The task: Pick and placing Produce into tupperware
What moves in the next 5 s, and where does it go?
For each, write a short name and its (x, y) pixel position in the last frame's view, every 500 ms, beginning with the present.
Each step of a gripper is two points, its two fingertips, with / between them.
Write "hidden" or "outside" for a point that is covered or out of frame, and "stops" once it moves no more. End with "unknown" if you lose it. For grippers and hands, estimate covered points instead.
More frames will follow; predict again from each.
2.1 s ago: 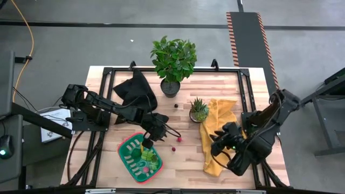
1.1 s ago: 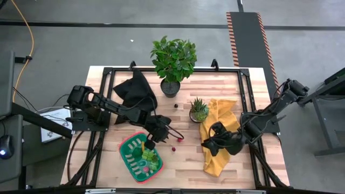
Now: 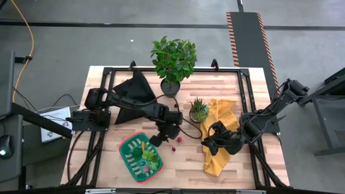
robot's right gripper: (201, 143)/(204, 140) (211, 137)/(214, 134) (214, 134)/(216, 131) (214, 134)/(216, 131) (214, 134)/(216, 131) (214, 134)/(216, 131) (219, 131)/(221, 128) stops

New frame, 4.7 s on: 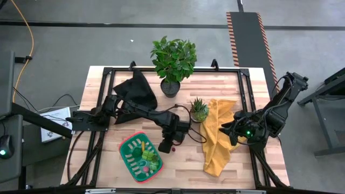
robot's left gripper: (170, 143)/(169, 146) (171, 143)/(170, 146) (170, 143)/(169, 146) (170, 143)/(169, 146) (171, 144)/(170, 147) (171, 144)/(170, 146) (170, 145)/(170, 145) (170, 145)/(170, 145) (172, 145)/(172, 145) (174, 140)/(174, 140) (169, 139)/(169, 139)

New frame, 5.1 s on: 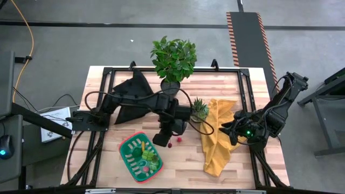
dark red grape: (170, 145) (151, 143) (135, 145) hidden hidden hidden hidden hidden hidden (141, 158) (141, 158)
robot's left gripper: (169, 139)/(169, 139) (146, 133)/(146, 133) (134, 141)/(134, 141) (139, 152)/(139, 152) (139, 159)/(139, 159) (141, 157)/(140, 159) (138, 157)/(138, 162) (136, 157)/(136, 158) (136, 153)/(136, 154) (130, 147)/(130, 147) (124, 141)/(124, 141)
robot's right gripper: (219, 129)/(221, 125) (218, 128)/(220, 125) (215, 124)/(217, 122) (211, 122)/(213, 119) (209, 124)/(211, 121) (208, 127)/(210, 123) (201, 132)/(202, 128) (192, 133)/(194, 129) (181, 133)/(185, 130) (177, 135)/(182, 132) (175, 137)/(181, 135)

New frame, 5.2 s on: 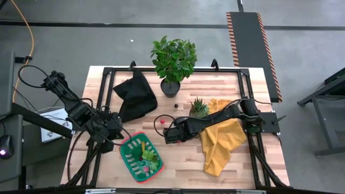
robot's right gripper: (175, 138)/(182, 137) (176, 140)/(183, 139) (176, 139)/(183, 138) (176, 139)/(183, 138) (176, 140)/(183, 139) (177, 140)/(182, 139) (177, 140)/(182, 139) (178, 140)/(181, 139) (178, 140)/(180, 139) (172, 137)/(175, 136) (163, 133)/(166, 132)

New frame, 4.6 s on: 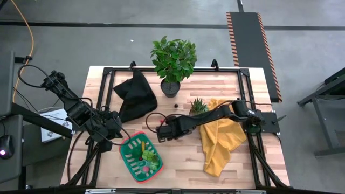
robot's left gripper: (122, 137)/(122, 138) (122, 137)/(122, 137) (126, 137)/(126, 137) (134, 132)/(134, 132) (135, 128)/(135, 128) (137, 115)/(137, 121) (136, 114)/(136, 126) (136, 118)/(135, 130) (139, 118)/(139, 130) (139, 117)/(139, 129) (139, 120)/(139, 126)
robot's right gripper: (170, 136)/(173, 135) (161, 132)/(164, 131) (153, 128)/(155, 126) (144, 127)/(146, 125) (142, 128)/(144, 125) (138, 130)/(140, 128) (136, 127)/(137, 125) (136, 125)/(137, 123) stops

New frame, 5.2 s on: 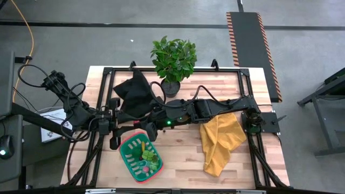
pink-red raspberry: (136, 122) (136, 123) (136, 124) (135, 126) (131, 136) (131, 143) (136, 149) (142, 155) hidden hidden hidden
robot's left gripper: (139, 120)/(139, 126) (139, 121)/(139, 126) (139, 121)/(139, 126) (137, 124)/(136, 129) (132, 136)/(129, 141) (132, 146)/(129, 151) (138, 149)/(136, 154) (143, 153)/(142, 157) (147, 156)/(146, 160) (146, 157)/(144, 165) (142, 162)/(141, 167)
robot's right gripper: (135, 124)/(136, 122) (134, 125)/(137, 122) (134, 123)/(137, 118) (141, 112)/(145, 107) (178, 110)/(183, 104) (191, 123)/(197, 118) (190, 136)/(196, 131) (194, 143)/(199, 137) (198, 141)/(202, 134) stops

